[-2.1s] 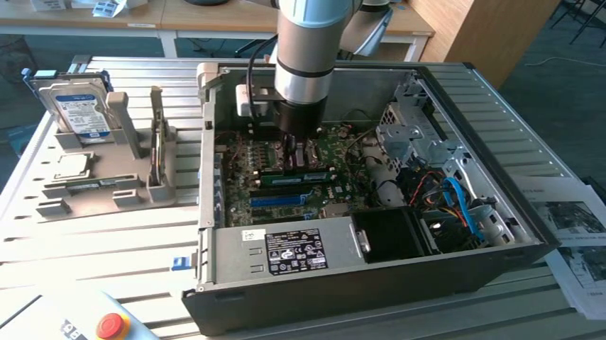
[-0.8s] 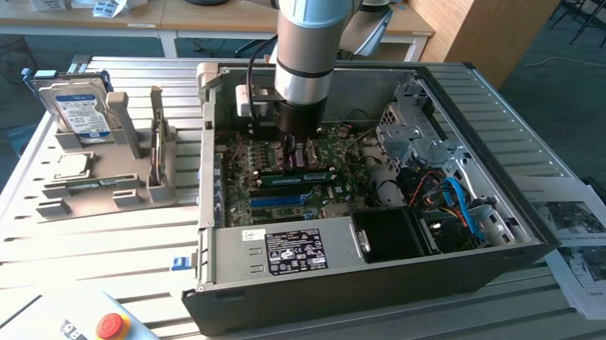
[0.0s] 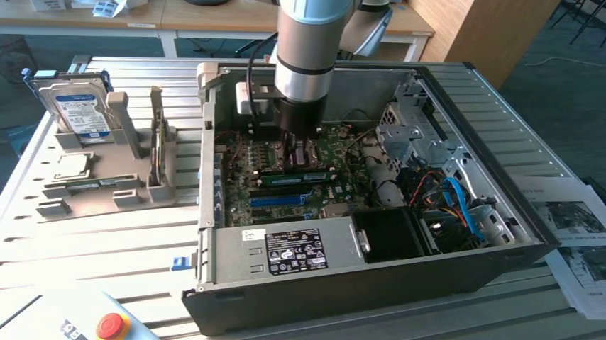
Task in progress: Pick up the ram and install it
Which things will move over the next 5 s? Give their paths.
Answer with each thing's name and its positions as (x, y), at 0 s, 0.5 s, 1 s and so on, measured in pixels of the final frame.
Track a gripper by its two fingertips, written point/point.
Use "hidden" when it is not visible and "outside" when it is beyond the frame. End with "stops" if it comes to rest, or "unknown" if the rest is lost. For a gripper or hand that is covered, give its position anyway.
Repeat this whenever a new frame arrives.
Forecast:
gripper: (288, 173)/(288, 173) (289, 168)/(289, 168) (290, 163)/(290, 163) (290, 162)/(290, 162) (292, 162)/(292, 162) (297, 162)/(297, 162) (299, 161)/(299, 161) (302, 161)/(302, 161) (305, 161)/(305, 161) stops

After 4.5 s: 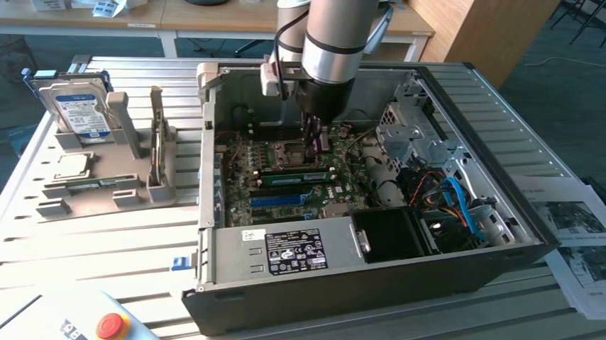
gripper: (307, 161)/(307, 161) (309, 161)/(309, 161) (309, 161)/(309, 161) (309, 159)/(309, 159) (310, 152)/(310, 153) (312, 143)/(312, 143) (313, 136)/(313, 136) stops

